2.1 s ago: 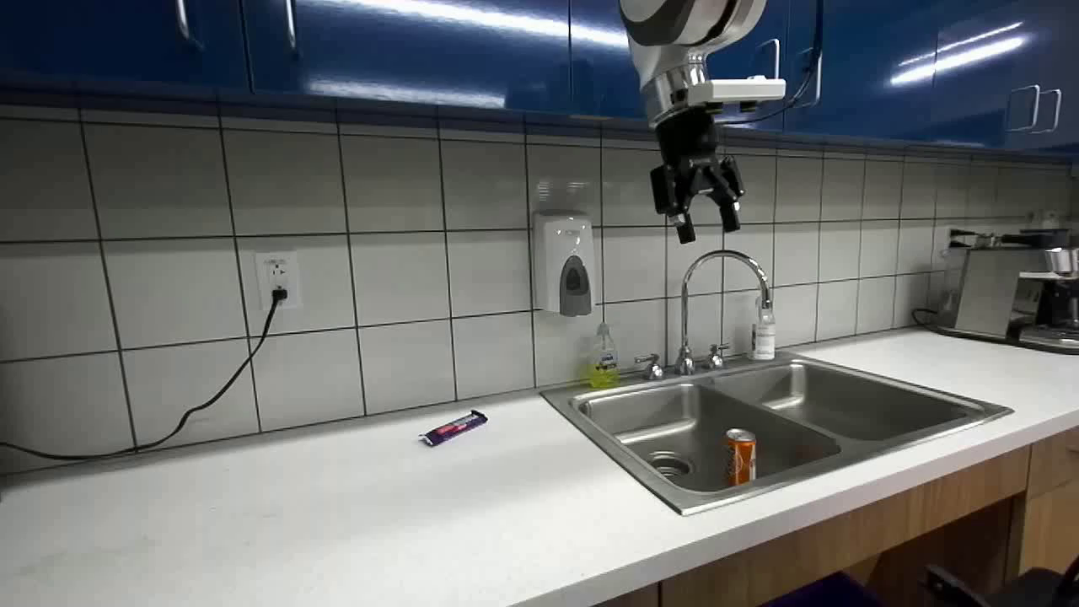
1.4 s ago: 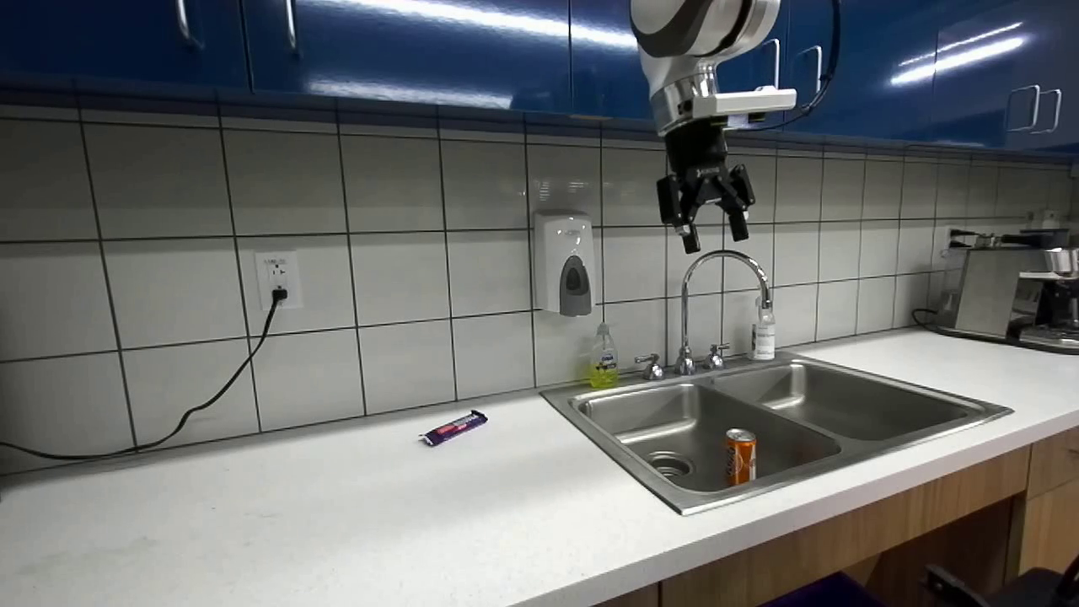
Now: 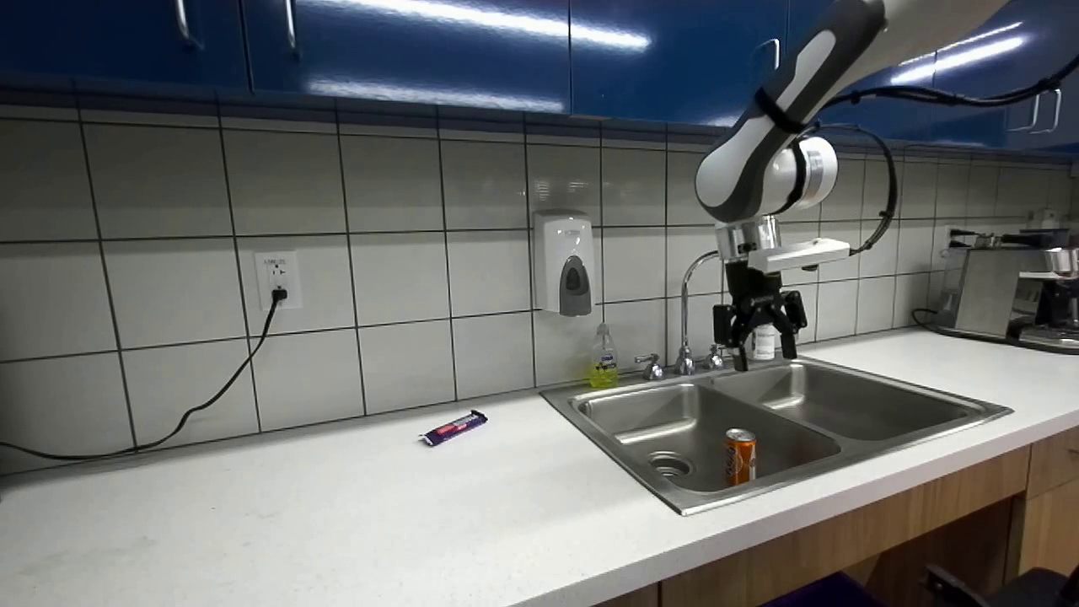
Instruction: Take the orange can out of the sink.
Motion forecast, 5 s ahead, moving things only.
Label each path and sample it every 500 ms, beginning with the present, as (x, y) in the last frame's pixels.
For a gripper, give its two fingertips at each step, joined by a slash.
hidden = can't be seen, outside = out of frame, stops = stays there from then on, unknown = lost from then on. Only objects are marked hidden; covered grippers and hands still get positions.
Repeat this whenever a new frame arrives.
gripper: (787, 358)/(745, 370) (775, 381)/(737, 394) (767, 393)/(732, 407) (760, 415)/(726, 427) (754, 432)/(719, 442) (758, 433)/(723, 443) (760, 431)/(725, 441) (760, 431)/(725, 441) (761, 437)/(726, 446) (761, 442)/(726, 452) (756, 447)/(732, 453)

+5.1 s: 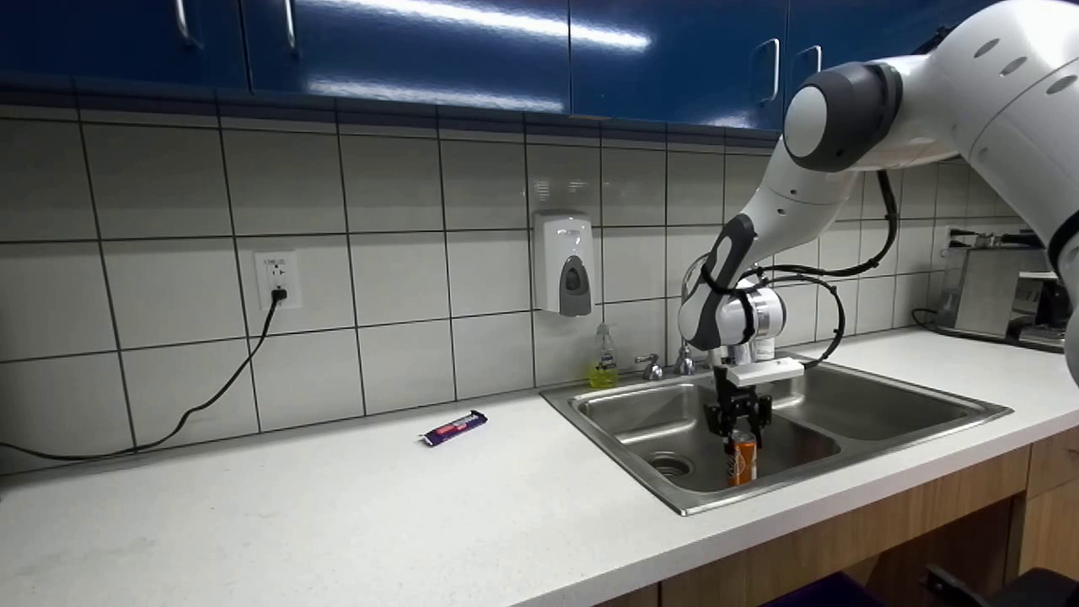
orange Fanta can: (742, 460) (740, 459) (727, 435) (712, 410) (691, 393) (650, 404) (614, 420) (591, 432) (575, 441) stops
gripper: (756, 447)/(732, 453) (755, 445)/(731, 451) (743, 410)/(719, 416) (732, 383)/(709, 389) (704, 372)/(684, 381) (654, 381)/(641, 393) (619, 396)/(608, 409) (591, 411)/(580, 425) (581, 416)/(570, 431) stops

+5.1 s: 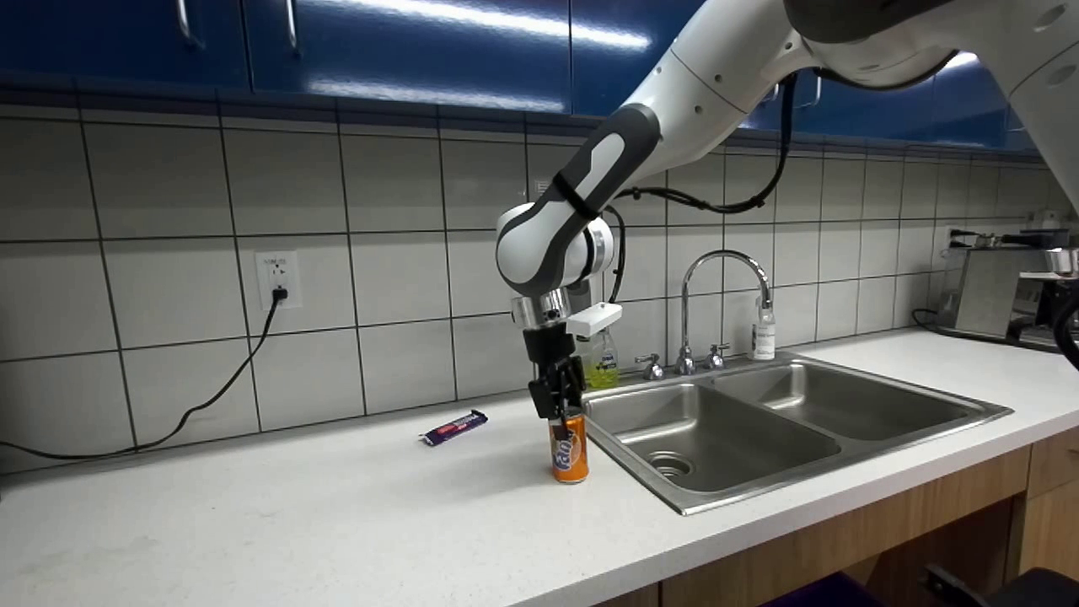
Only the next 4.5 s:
gripper: (576, 422)/(564, 437) (576, 402)/(557, 424) (580, 372)/(561, 392) (603, 357)/(583, 376) (637, 355)/(615, 373) (671, 345)/(645, 365) (716, 324)/(682, 344) (760, 299)/(714, 318) (780, 291)/(729, 310) (780, 291)/(730, 311)

